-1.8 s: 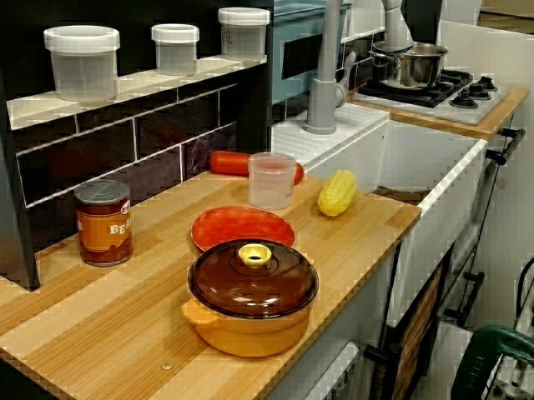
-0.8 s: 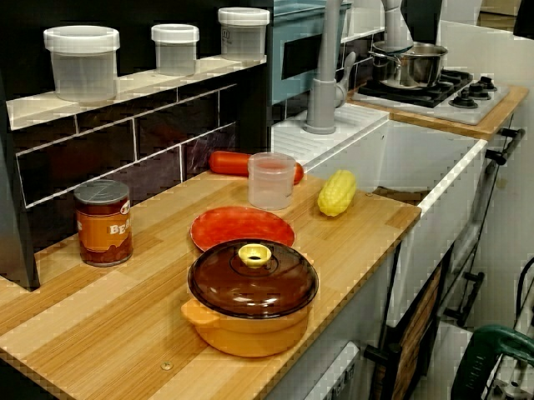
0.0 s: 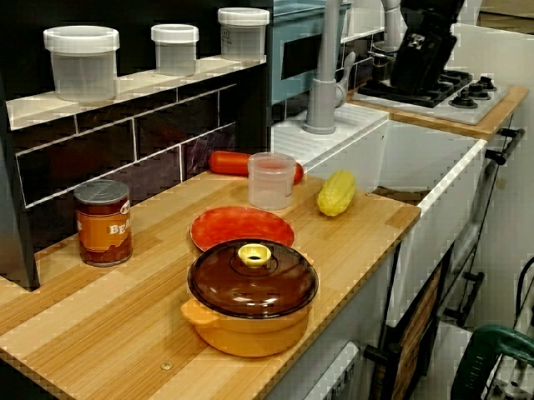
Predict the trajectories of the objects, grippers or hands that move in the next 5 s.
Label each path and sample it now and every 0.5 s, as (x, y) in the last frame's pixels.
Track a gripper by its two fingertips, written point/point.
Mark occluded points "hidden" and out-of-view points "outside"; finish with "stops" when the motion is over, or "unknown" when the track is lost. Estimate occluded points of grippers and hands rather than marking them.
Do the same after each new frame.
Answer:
black robot gripper: (402, 90)/(428, 87) (352, 101)/(378, 97) (302, 113)/(327, 107) (252, 124)/(277, 117) (253, 129)/(276, 121) (266, 132)/(288, 124) (272, 143)/(292, 135) (271, 158)/(292, 152) (275, 168)/(294, 162) (277, 168)/(291, 164) (279, 168)/(287, 166)

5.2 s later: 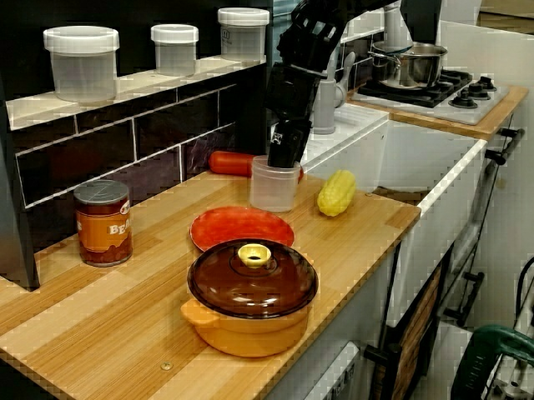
clear plastic jar without lid: (275, 183) (273, 154) (271, 125) (270, 96) (250, 69) (225, 43) (202, 28) (181, 31) (159, 33) (148, 36) (142, 40)
black robot gripper: (280, 168)/(286, 167) (279, 137)/(285, 135) (278, 106)/(284, 104) (276, 75)/(282, 72) (257, 46)/(263, 44) (232, 19)/(238, 16) (210, 4)/(215, 1) (189, 6)/(195, 4) (169, 9)/(174, 7) (157, 12)/(162, 9) (148, 16)/(157, 13)

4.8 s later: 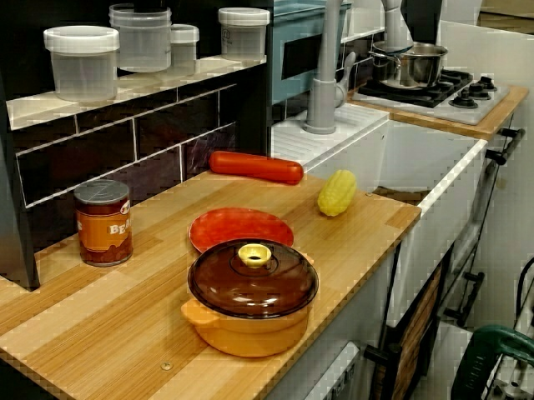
clear plastic jar without lid: (141, 38) (143, 44) (145, 51) (146, 54) stops
black robot gripper: (149, 13)/(155, 11) (147, 20)/(161, 16) (144, 27)/(166, 22) outside outside outside outside outside outside outside (329, 67)/(366, 58)

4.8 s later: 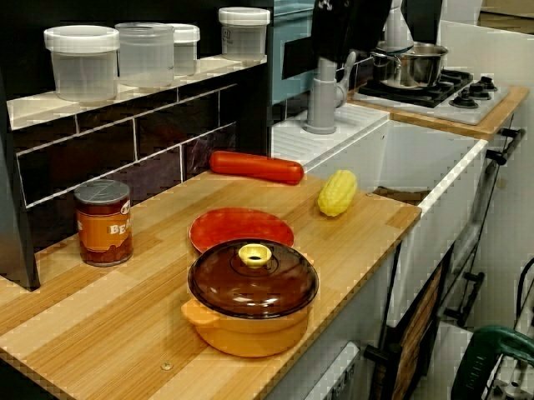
black robot gripper: (330, 61)/(365, 50) (329, 76)/(369, 70) (328, 91)/(373, 90) (327, 107)/(377, 111) (325, 123)/(380, 131) (325, 137)/(378, 147) (325, 152)/(377, 162) (325, 165)/(375, 177) (322, 174)/(370, 185) (319, 182)/(366, 193) (319, 188)/(364, 198)

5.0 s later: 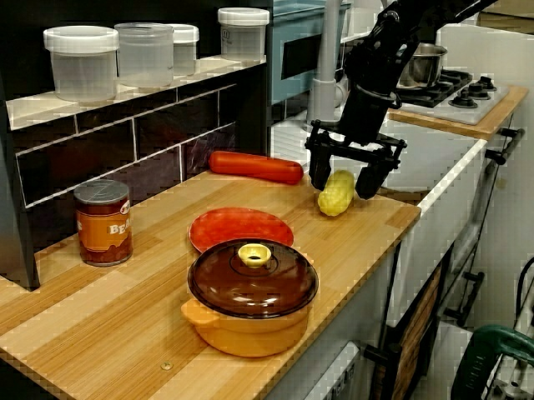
yellow toy corn cob: (337, 193) (336, 194) (335, 194) (334, 189) (336, 162) (338, 135) (340, 109) (343, 83) (343, 56) (339, 34) (337, 15)
black robot gripper: (319, 188)/(364, 198) (319, 190)/(361, 199) (319, 192)/(358, 200) (320, 189)/(356, 195) (321, 162)/(358, 167) (322, 136)/(361, 140) (324, 110)/(364, 113) (326, 84)/(368, 86) (325, 58)/(368, 60) outside outside

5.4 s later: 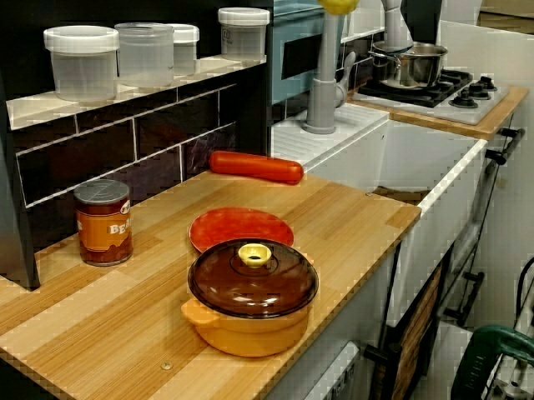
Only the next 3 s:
yellow toy corn cob: (335, 0) hidden hidden hidden hidden (290, 13) (279, 39)
black robot gripper: outside outside outside outside outside (281, 13)/(324, 17) (270, 38)/(314, 42)

